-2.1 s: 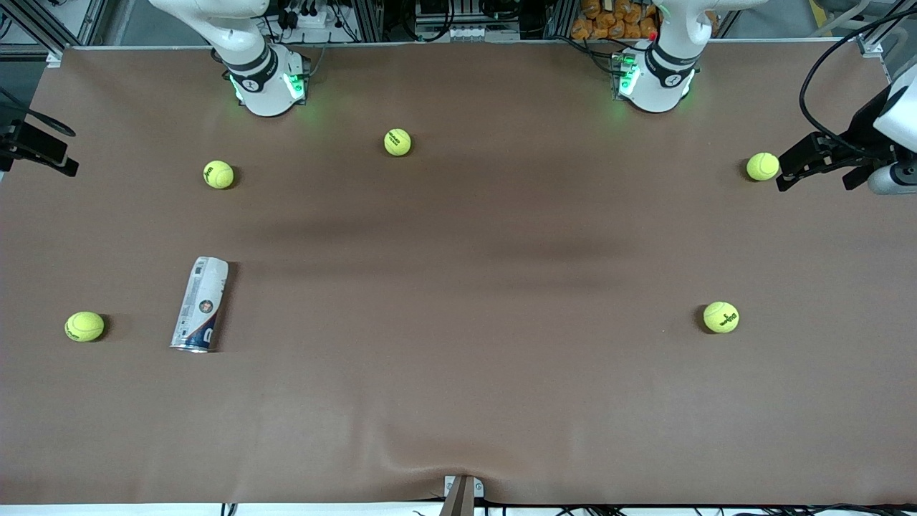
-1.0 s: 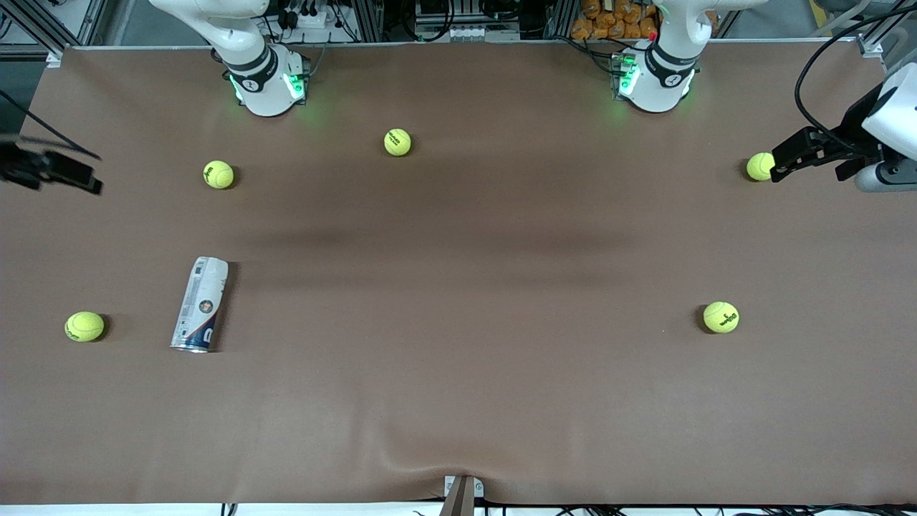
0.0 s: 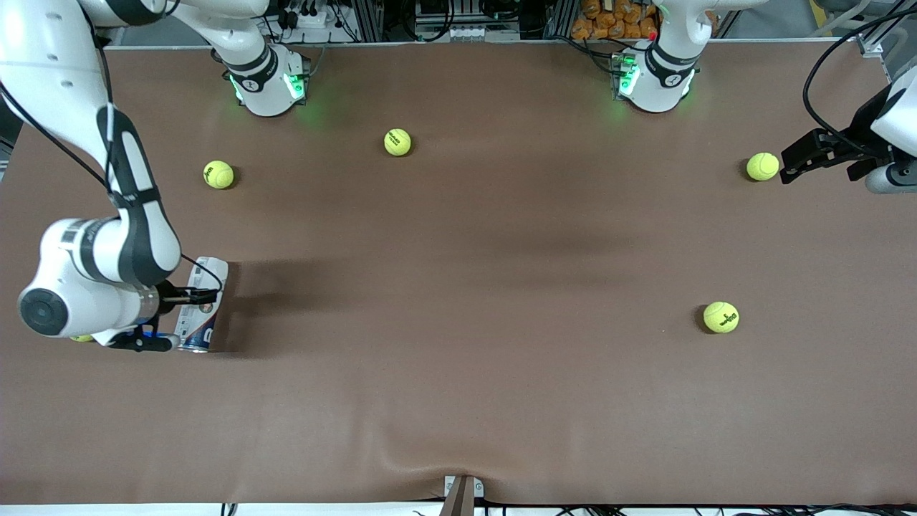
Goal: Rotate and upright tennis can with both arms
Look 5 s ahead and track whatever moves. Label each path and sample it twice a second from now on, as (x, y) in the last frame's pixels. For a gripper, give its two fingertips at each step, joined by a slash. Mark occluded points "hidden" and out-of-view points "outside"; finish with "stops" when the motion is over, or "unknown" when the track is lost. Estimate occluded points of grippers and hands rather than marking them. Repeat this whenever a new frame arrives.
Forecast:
white and blue tennis can: (201, 304) (210, 302) (211, 304) (225, 309) (321, 302) (407, 294) (441, 286) (441, 289) (442, 277) (442, 272) (442, 268)
robot's left gripper: (786, 179)/(848, 175) (785, 178)/(848, 175) (785, 178)/(848, 175) (780, 178)/(843, 175) (780, 178)/(843, 175) (781, 178)/(844, 175) (781, 178)/(844, 175) (781, 178)/(844, 175) (751, 197)/(810, 197) (687, 205)/(736, 210) (649, 219)/(683, 222)
robot's right gripper: (174, 291)/(213, 293) (190, 295)/(227, 297) (193, 298)/(229, 294) (202, 314)/(231, 300) (302, 328)/(324, 300) (403, 308)/(412, 275) (428, 305)/(433, 271) (432, 307)/(437, 271) (377, 312)/(401, 274) (194, 316)/(240, 289) (70, 246)/(127, 235)

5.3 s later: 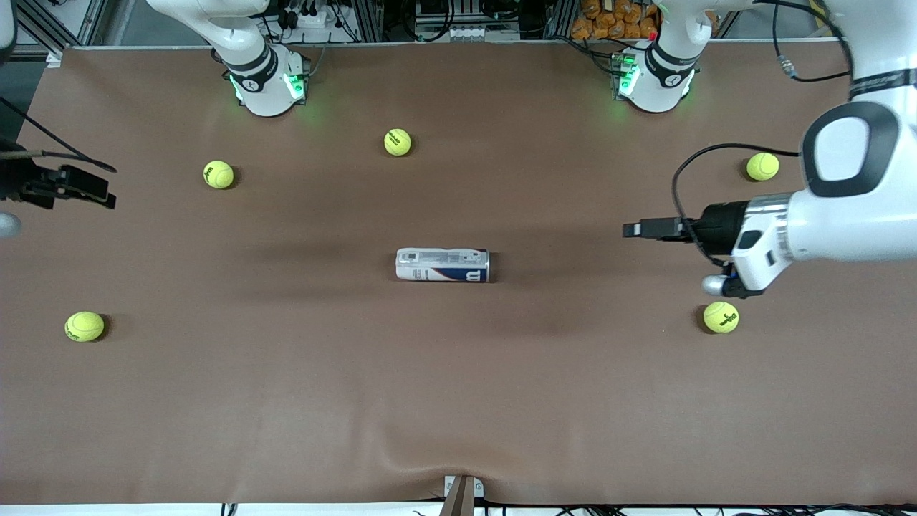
robot's left gripper: (624, 232)/(655, 234) (579, 255)/(602, 260) (551, 259)/(564, 267) (526, 264)/(534, 276) (504, 260)/(510, 271) (495, 264)/(499, 275) (485, 262)/(488, 273) (472, 262)/(475, 269) (470, 267)/(470, 268) (462, 274)/(462, 274) (456, 276)/(456, 276)
robot's right gripper: (55, 204)/(112, 203) (37, 179)/(94, 181) (37, 178)/(94, 180) (29, 176)/(87, 178) (23, 175)/(82, 177) (14, 174)/(74, 178) stops

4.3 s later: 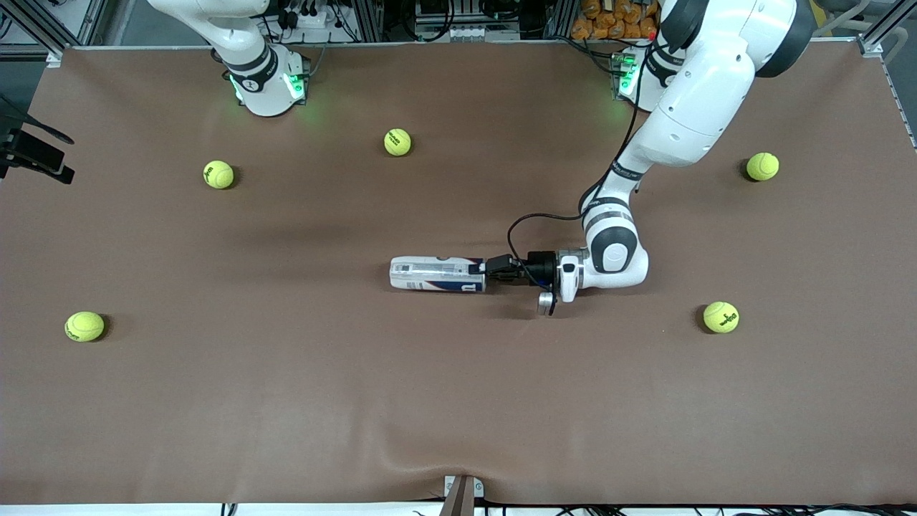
white and blue tennis can: (437, 274) (442, 271) (447, 269) (451, 267) (454, 255) (456, 243) (458, 231) (463, 224) stops
robot's left gripper: (468, 270)/(468, 271) (455, 276)/(455, 277) (459, 273)/(460, 273) (469, 267)/(470, 267) (467, 264)/(469, 264) (458, 244)/(460, 244) (448, 223)/(450, 222) (446, 222)/(448, 222) (444, 221)/(446, 220) (432, 224)/(455, 218) (426, 216)/(455, 209)

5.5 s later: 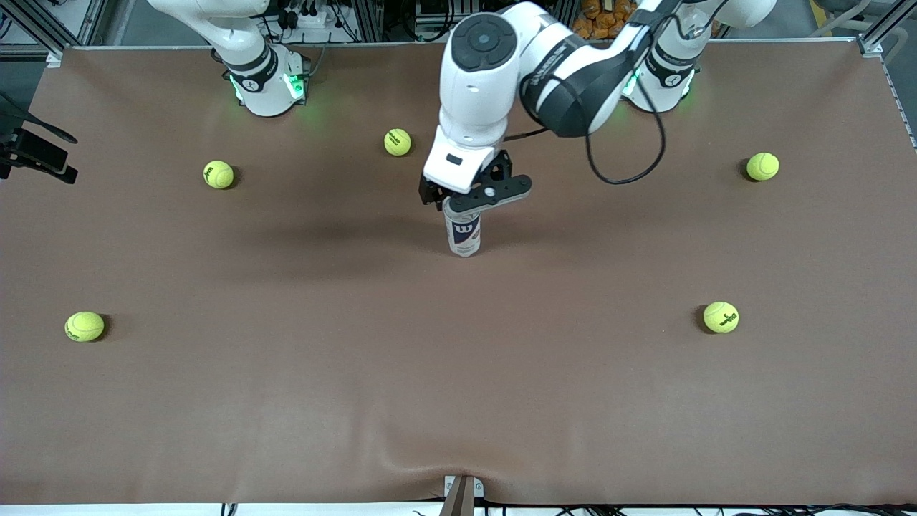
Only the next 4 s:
robot's left gripper: (440, 207)/(486, 193) (494, 247)/(542, 233) (560, 273)/(609, 260) (652, 248)/(706, 237) (692, 205)/(749, 199) (708, 179)/(765, 173) (751, 197)/(810, 197) (782, 199)/(843, 198) (779, 198)/(840, 198)

